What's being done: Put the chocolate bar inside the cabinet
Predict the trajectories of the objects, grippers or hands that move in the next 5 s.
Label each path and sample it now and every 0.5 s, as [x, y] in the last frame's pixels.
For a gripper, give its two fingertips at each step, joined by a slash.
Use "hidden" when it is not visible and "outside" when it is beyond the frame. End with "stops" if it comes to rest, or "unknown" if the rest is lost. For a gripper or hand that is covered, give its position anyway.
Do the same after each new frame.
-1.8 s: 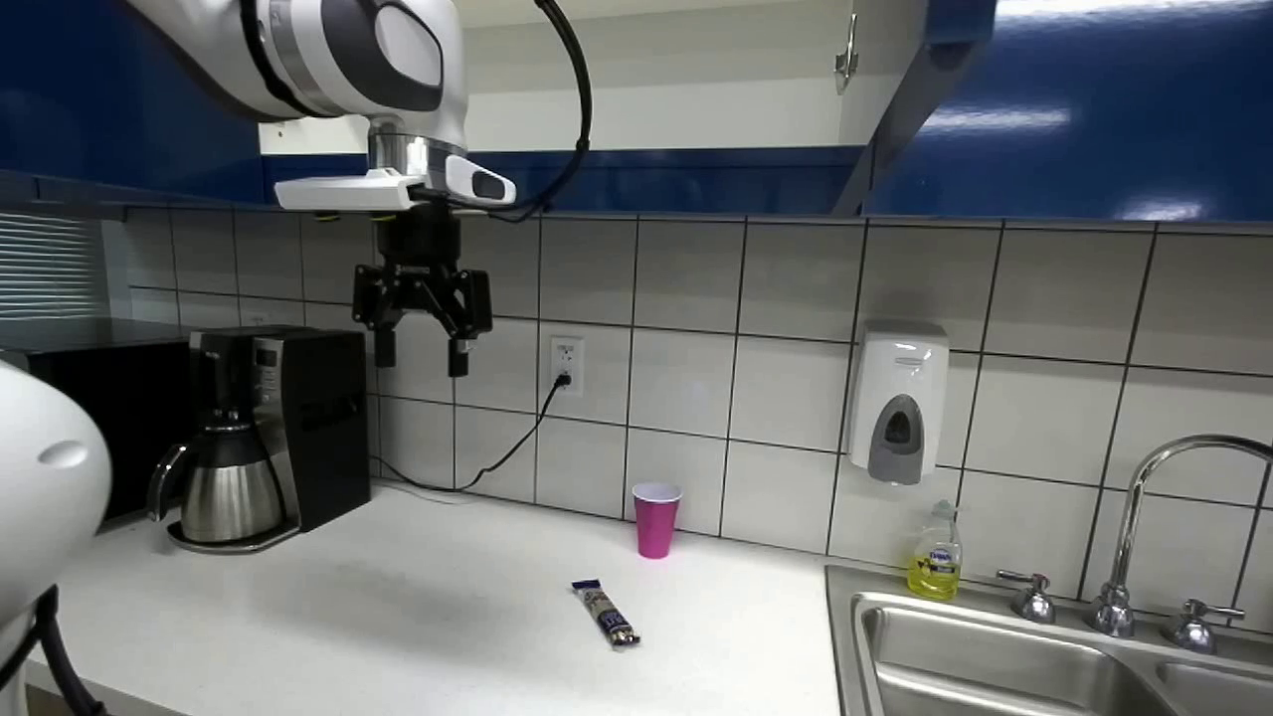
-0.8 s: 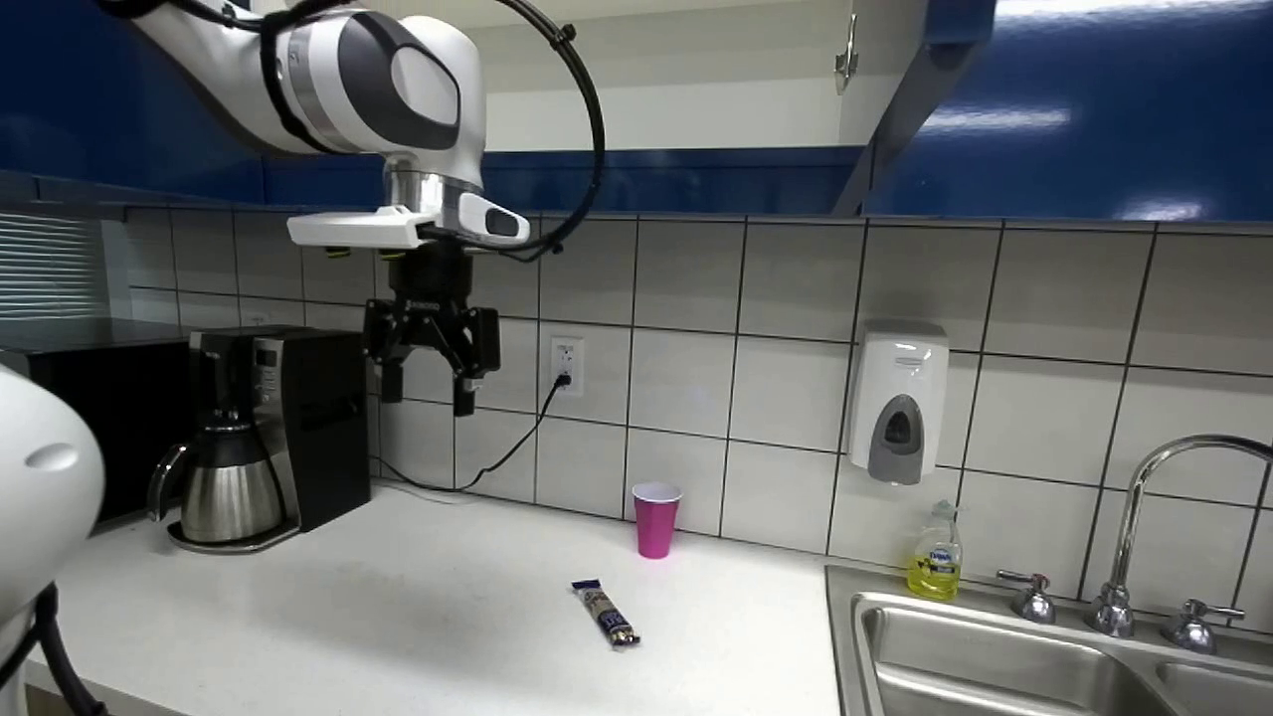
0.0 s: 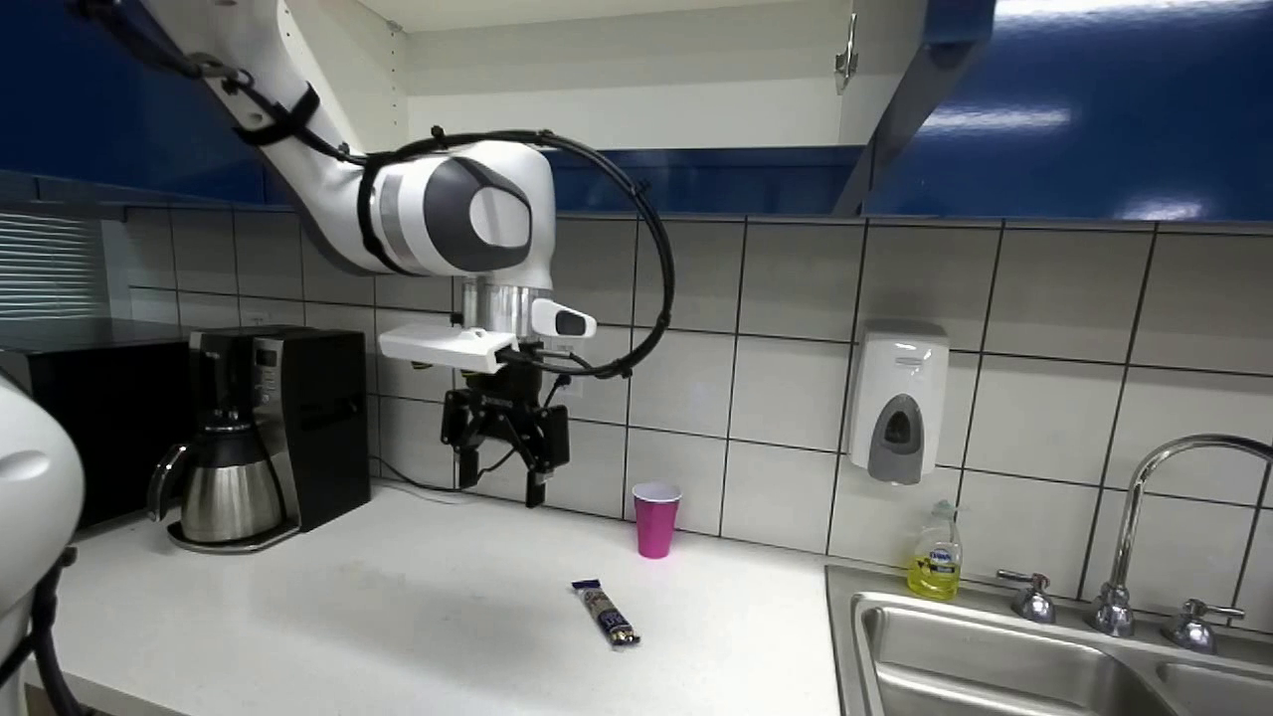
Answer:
gripper: [535, 503]/[470, 488] [570, 549]/[509, 533] [602, 569]/[546, 553] [619, 585]/[565, 570] [626, 599]/[574, 584] [628, 600]/[576, 585] [628, 601]/[576, 588] [630, 600]/[575, 591] [636, 602]/[575, 601] [637, 609]/[576, 615] [636, 608]/[576, 617]

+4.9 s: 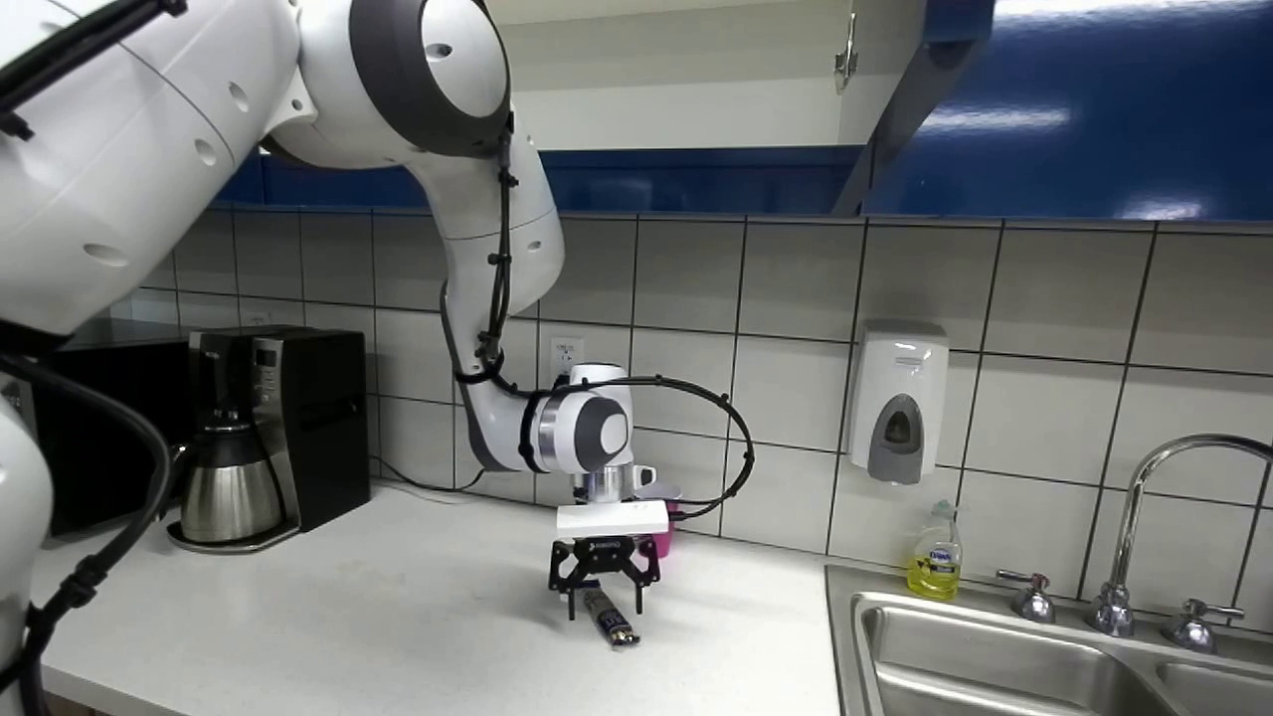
blue wrapped chocolate bar: [607, 613] [607, 613] [607, 613] [607, 613] [609, 613] [609, 612] [608, 597] [601, 572] [579, 572] [550, 573] [517, 570]
gripper: [636, 611]/[575, 619] [635, 603]/[577, 613] [632, 600]/[577, 613] [632, 605]/[579, 618] [620, 615]/[595, 622] [617, 617]/[598, 622] [617, 605]/[598, 609] [610, 573]/[591, 577] [593, 572]/[572, 573] [561, 576]/[540, 575] [523, 581]/[501, 580]

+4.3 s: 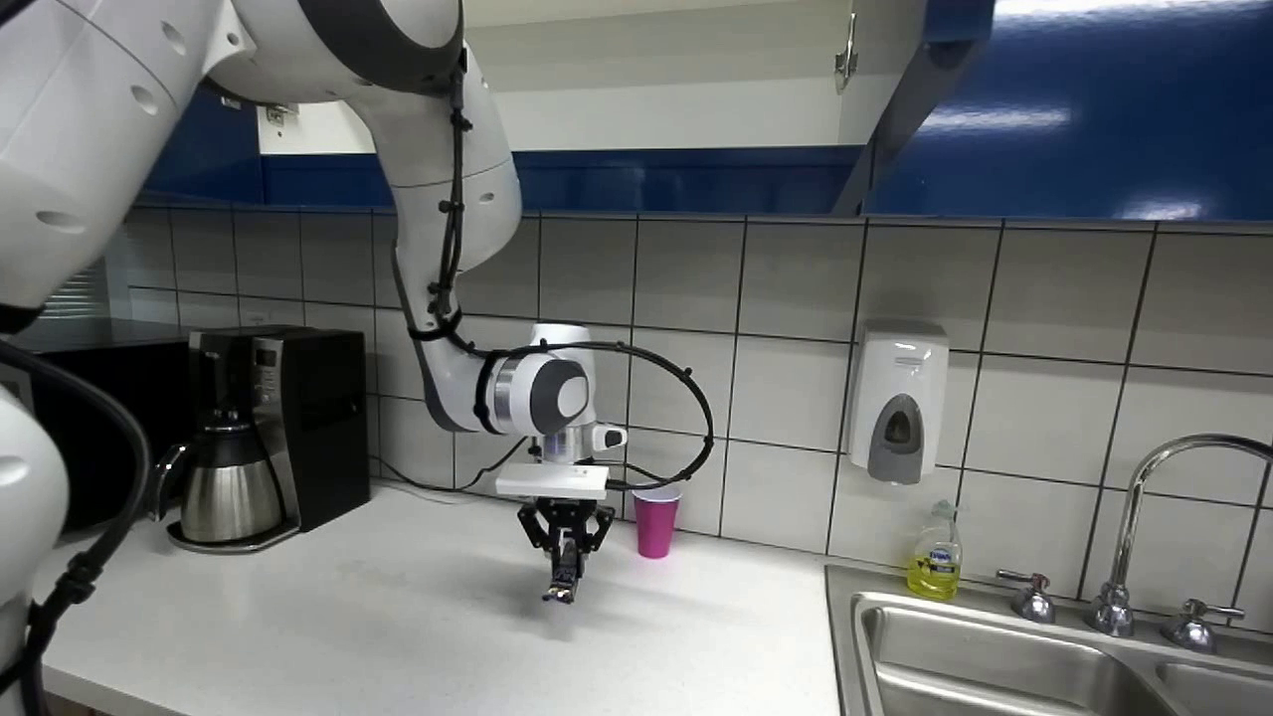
blue wrapped chocolate bar: [565, 575] [532, 571] [500, 568] [471, 554] [461, 485] [455, 412] [442, 388] [427, 340] [412, 291] [399, 237] [399, 166]
gripper: [579, 574]/[558, 574] [538, 578]/[516, 577] [510, 580]/[487, 580] [491, 553]/[468, 553] [483, 481]/[461, 480] [472, 415]/[450, 415] [459, 391]/[437, 392] [442, 362]/[419, 363] [431, 306]/[409, 308] [414, 240]/[393, 243] [413, 164]/[392, 168]

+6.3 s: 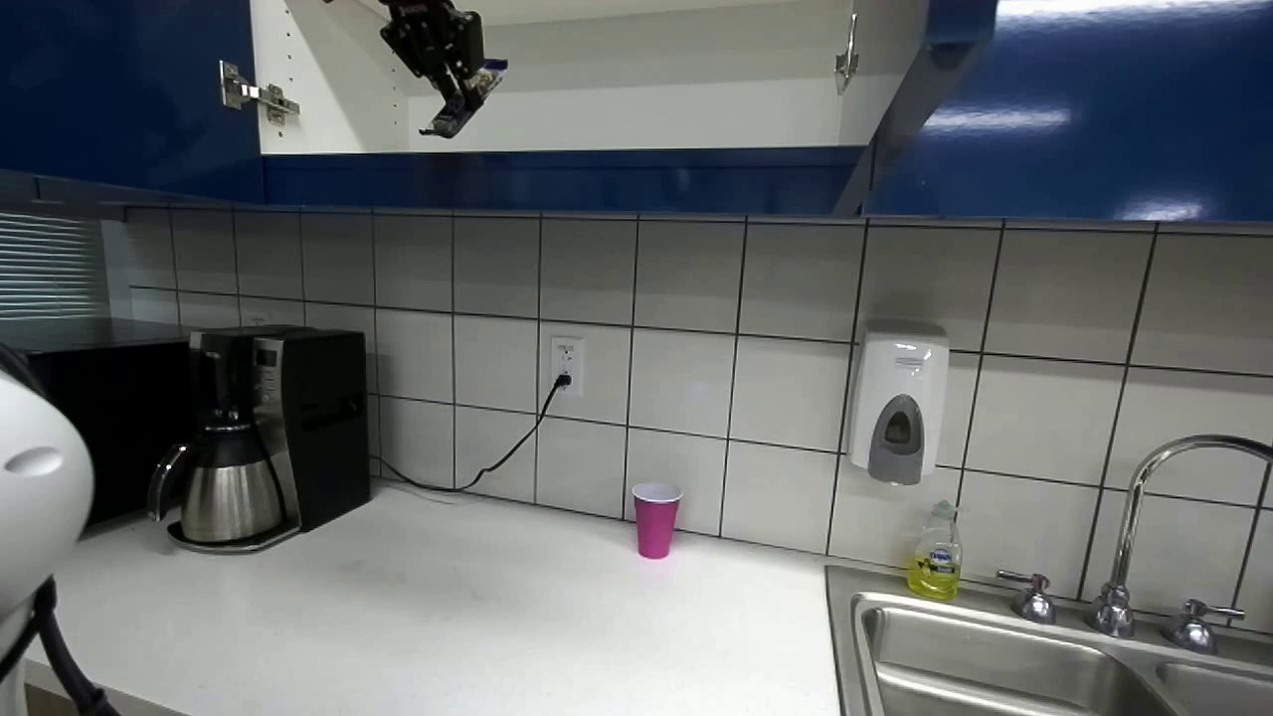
blue wrapped chocolate bar: [463, 99] [489, 109] [507, 125] [500, 150] stops
gripper: [479, 107]/[460, 108] [500, 115]/[482, 115] [518, 134]/[502, 133] [537, 142]/[514, 141] [550, 138]/[508, 135] [542, 144]/[499, 142] [524, 130]/[478, 130] [499, 116]/[449, 117] [470, 109]/[417, 112] [463, 151]/[406, 155] [490, 271]/[431, 265]

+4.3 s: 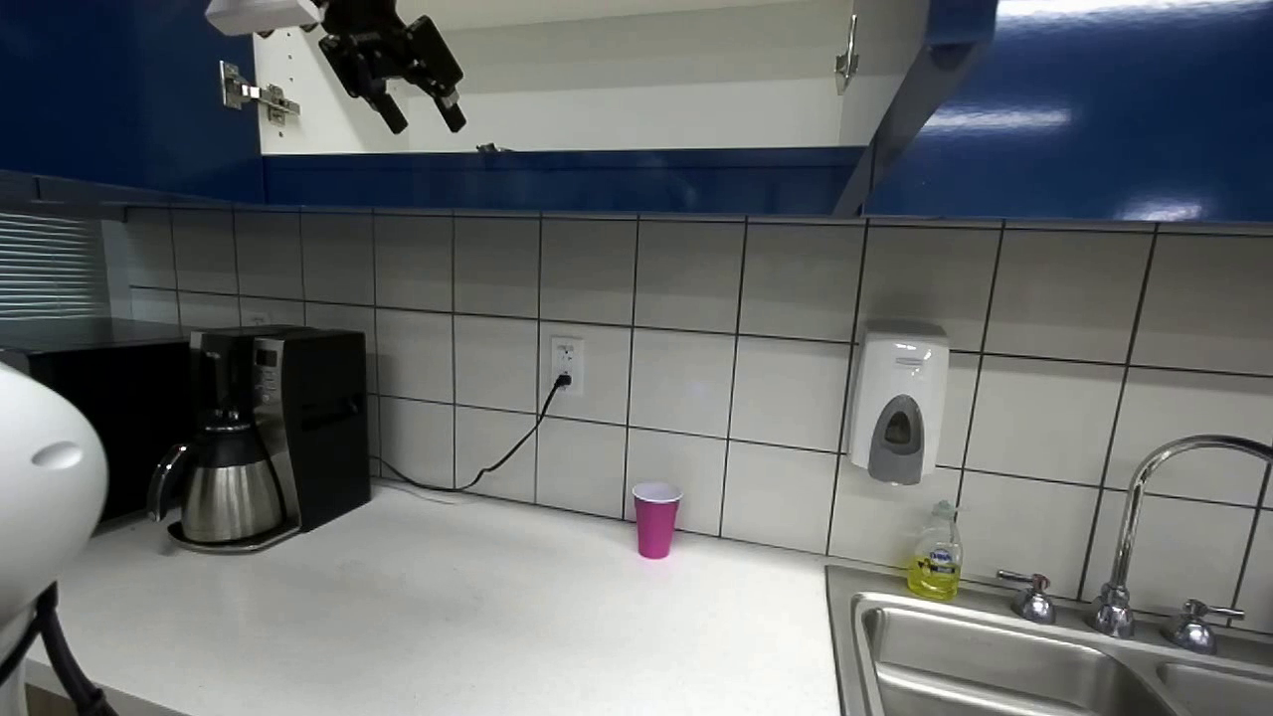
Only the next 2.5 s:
gripper: [460, 125]/[404, 130] [481, 225]/[422, 223] [492, 365]/[433, 354] [482, 457]/[423, 447] [472, 507]/[412, 497] [468, 521]/[408, 510]

